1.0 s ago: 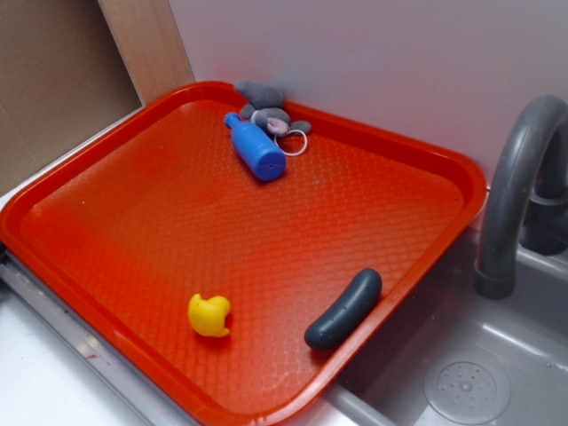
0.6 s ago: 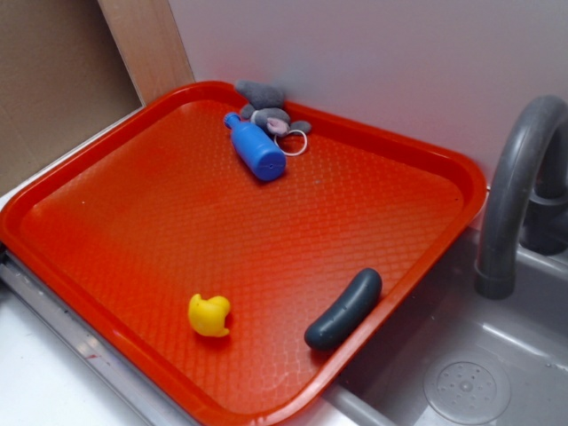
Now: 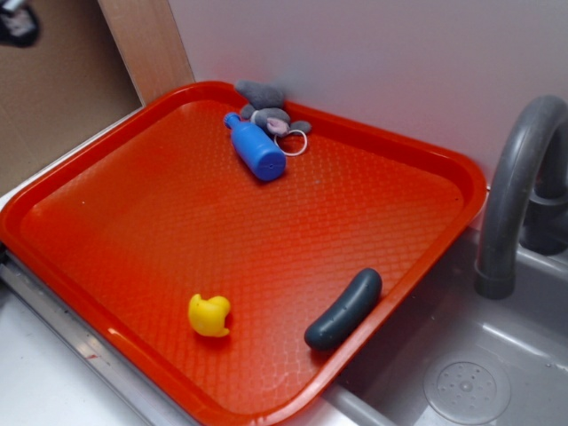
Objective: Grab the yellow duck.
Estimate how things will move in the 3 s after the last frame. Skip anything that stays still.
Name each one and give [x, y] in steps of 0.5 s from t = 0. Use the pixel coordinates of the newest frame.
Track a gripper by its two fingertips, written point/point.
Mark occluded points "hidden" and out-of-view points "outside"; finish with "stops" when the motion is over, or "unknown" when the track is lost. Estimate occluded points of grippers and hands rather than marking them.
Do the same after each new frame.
yellow duck: [209, 315] [209, 315] [209, 315] [210, 317] [215, 325] [191, 331] [115, 193]
robot's right gripper: outside/[18, 38] [88, 122]/[130, 139] [142, 206]/[188, 243] [179, 265]/[225, 309] [211, 318]/[252, 375] [203, 339]/[230, 380] [128, 189]/[159, 208]

